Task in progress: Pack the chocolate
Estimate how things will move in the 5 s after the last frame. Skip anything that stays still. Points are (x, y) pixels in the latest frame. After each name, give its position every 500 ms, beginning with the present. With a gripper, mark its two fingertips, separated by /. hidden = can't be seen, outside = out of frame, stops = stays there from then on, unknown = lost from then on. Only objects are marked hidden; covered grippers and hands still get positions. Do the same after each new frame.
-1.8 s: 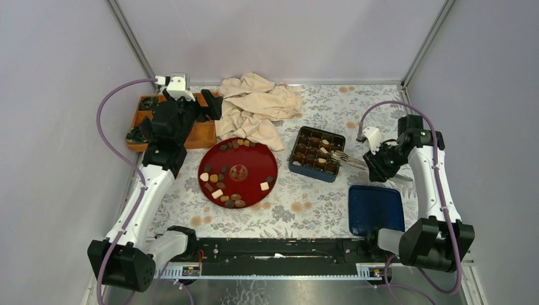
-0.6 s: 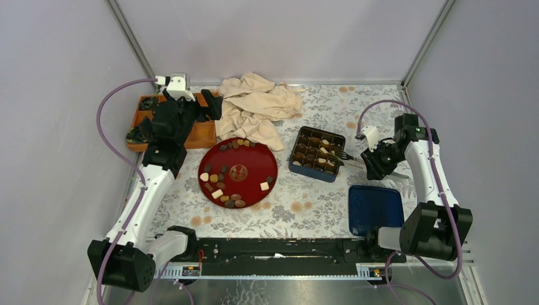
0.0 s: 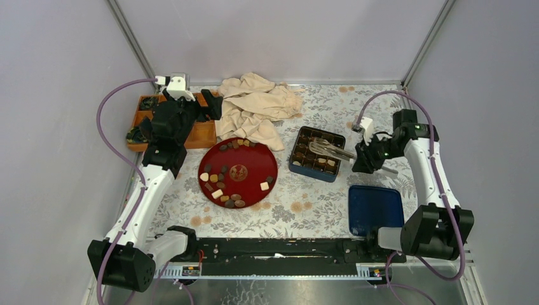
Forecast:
metal tongs: (353, 158) (297, 164) (276, 161) (267, 161) (259, 162) (278, 164) (314, 167) (350, 169) (368, 172) stops
dark chocolate piece: (223, 169) (223, 169) (223, 169) (223, 169) (223, 169) (243, 166) (277, 163) (311, 159) (328, 161) (329, 166) (329, 169)
robot's right gripper: (352, 169)/(356, 164) (302, 173)/(302, 166) (279, 169)/(279, 161) (266, 167)/(266, 159) (263, 166)/(263, 163) (270, 169)/(270, 164) (306, 166)/(307, 160) (362, 168)/(365, 164) (371, 184)/(374, 179) stops

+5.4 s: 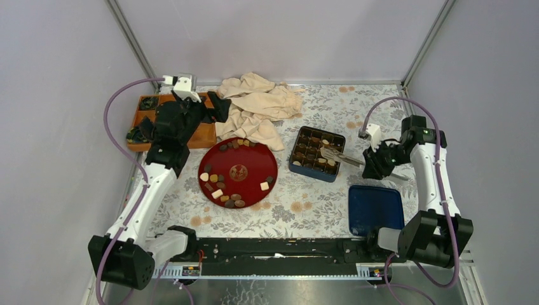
metal tongs: (364, 165) (356, 153) (351, 145) (353, 144) (360, 142) (368, 145) (376, 147) (378, 152) (376, 158) stops
robot's left gripper: (209, 97)/(232, 100) (253, 121)/(250, 110) (260, 135)/(254, 133) (266, 152)/(263, 157) (272, 169)/(264, 181) (256, 148)/(268, 161) (245, 152)/(260, 164) stops
robot's right gripper: (363, 176)/(366, 172) (348, 154)/(351, 151) (347, 155)/(350, 153) (348, 154)/(351, 152) (357, 151)/(361, 150) (369, 148)/(375, 148) (372, 152)/(378, 153) (374, 159)/(382, 160) (369, 151)/(389, 152) (349, 141)/(361, 142) (340, 147)/(349, 148)

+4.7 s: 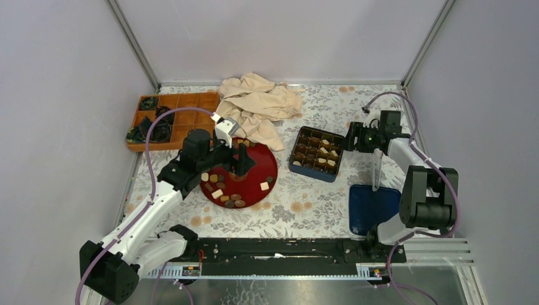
dark chocolate piece: (329, 169) (329, 169) (331, 168) (333, 169) (337, 171) (341, 171) (344, 168) (337, 169) (334, 169) (335, 168) (343, 159)
robot's right gripper: (340, 146)/(353, 147) (341, 147)/(345, 148) (340, 147)/(343, 146) (340, 146)/(342, 146) (341, 144)/(343, 143) (341, 141)/(342, 140) (339, 139)/(340, 138) (328, 139)/(329, 139) (327, 145)/(331, 144) (329, 146)/(329, 146) (336, 125)/(336, 125)

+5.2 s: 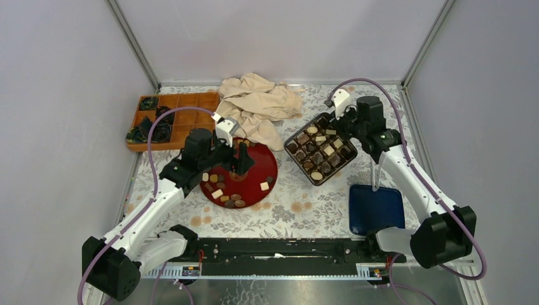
blue chocolate box with compartments: (321, 149) (325, 154) (326, 155) (324, 157) (319, 159) (314, 161) stops
blue box lid: (376, 211) (376, 211) (376, 211) (376, 211) (376, 211) (376, 211) (376, 211) (376, 211) (383, 197) (386, 187) (380, 176)
dark chocolate piece: (345, 152) (349, 157) (351, 158) (348, 160) (341, 165) (333, 170) stops
robot's right gripper: (335, 124)/(335, 124) (338, 129)/(338, 129) (340, 130)/(340, 130) (340, 131)/(340, 131) (337, 135)/(337, 135) (327, 145)/(334, 144) (344, 154)/(355, 147) (346, 194)/(357, 187) (350, 195)/(353, 192) (355, 186)/(355, 186) (355, 182)/(355, 182)

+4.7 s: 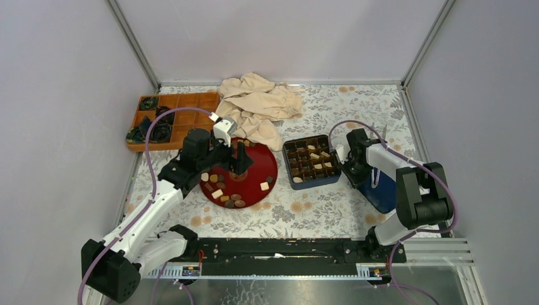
metal tongs: (376, 156) (385, 147) (393, 145) (401, 144) (403, 143) (403, 143) (403, 143) (403, 143) (403, 143) (403, 143) hidden
blue box lid: (385, 185) (376, 168) (362, 154) (348, 140) (343, 135) (341, 132) (313, 122) (295, 121) (294, 131) (297, 131) (321, 115)
robot's left gripper: (238, 152)/(254, 161) (238, 152)/(254, 161) (238, 153)/(255, 162) (267, 156)/(280, 163) (313, 139)/(333, 143) (327, 136)/(338, 137) (315, 132)/(316, 132) (280, 123)/(281, 122) (294, 135)/(294, 134) (291, 140)/(299, 122) (254, 147)/(266, 144)
robot's right gripper: (355, 187)/(356, 186) (353, 163)/(353, 163) (346, 141)/(346, 141) (341, 124)/(341, 124) (338, 115)/(338, 115) (333, 116)/(333, 116) (330, 116)/(337, 114) (322, 158)/(324, 131) (302, 159)/(303, 144) (310, 140)/(310, 140) (330, 114)/(330, 114)

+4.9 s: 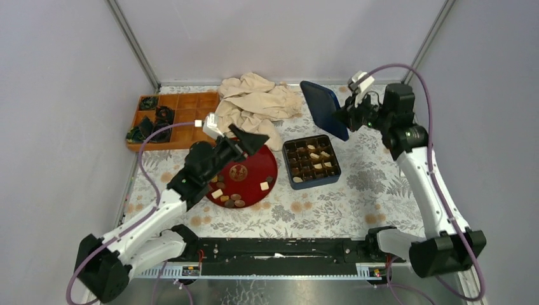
blue box lid: (324, 110) (302, 146) (309, 152) (314, 156) stops
robot's left gripper: (258, 143)/(269, 137) (254, 159)/(264, 163) (263, 162)/(272, 160) (276, 163)/(287, 161) (284, 164)/(296, 163) (288, 162)/(300, 162) (290, 161)/(301, 161) (287, 158)/(301, 159) (279, 135)/(293, 139) (291, 125)/(304, 136) (294, 131)/(305, 142)
robot's right gripper: (333, 113)/(333, 113) (315, 136)/(315, 136) (323, 143)/(323, 143) (327, 145)/(327, 146) (332, 146)/(333, 148) (336, 146)/(342, 148) (331, 153)/(340, 153) (334, 151)/(344, 150) (326, 172)/(326, 170) (318, 195)/(318, 195) (319, 185)/(319, 185)

